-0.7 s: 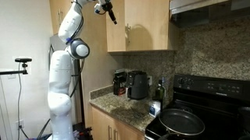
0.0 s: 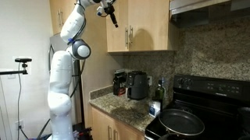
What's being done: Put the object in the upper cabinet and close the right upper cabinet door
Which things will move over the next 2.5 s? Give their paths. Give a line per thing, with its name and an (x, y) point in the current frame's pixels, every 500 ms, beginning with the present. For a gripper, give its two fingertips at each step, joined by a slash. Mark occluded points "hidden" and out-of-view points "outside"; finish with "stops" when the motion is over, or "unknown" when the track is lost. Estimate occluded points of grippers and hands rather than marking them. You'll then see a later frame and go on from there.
gripper: (118, 27)/(117, 23) (120, 31)/(120, 29) (120, 40)/(120, 39) (118, 43)/(116, 42) (116, 47)/(113, 47) (117, 48)/(114, 49)

